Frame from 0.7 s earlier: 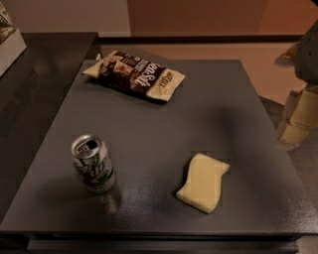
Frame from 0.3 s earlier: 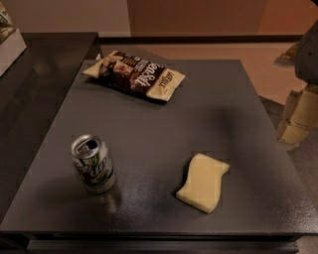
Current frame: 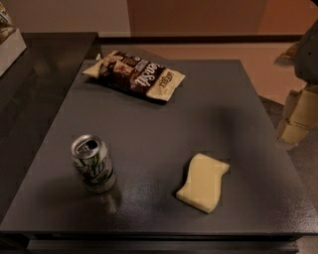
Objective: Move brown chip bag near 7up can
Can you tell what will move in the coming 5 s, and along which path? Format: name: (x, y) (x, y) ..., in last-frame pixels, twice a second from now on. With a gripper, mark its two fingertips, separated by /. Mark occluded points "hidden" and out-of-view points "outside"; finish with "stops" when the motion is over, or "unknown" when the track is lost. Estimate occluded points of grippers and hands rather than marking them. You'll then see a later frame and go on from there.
robot gripper: (285, 146)/(277, 62) (230, 122)/(236, 48) (198, 107)/(210, 42) (177, 95)/(191, 40) (162, 90)/(176, 41) (150, 91)/(165, 44) (142, 95)/(158, 50) (136, 100)/(153, 55) (135, 101)/(150, 60) (138, 96)/(147, 70) (145, 88)/(149, 75)

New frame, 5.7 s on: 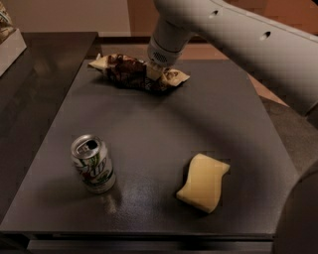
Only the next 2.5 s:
brown chip bag: (139, 73) (128, 88) (117, 102) (115, 118) (113, 126) (113, 129)
robot gripper: (153, 82)/(155, 74) (146, 95)/(148, 88) (139, 109)/(142, 101) (137, 129)/(140, 120) (136, 139)/(139, 130) (137, 143)/(140, 134)

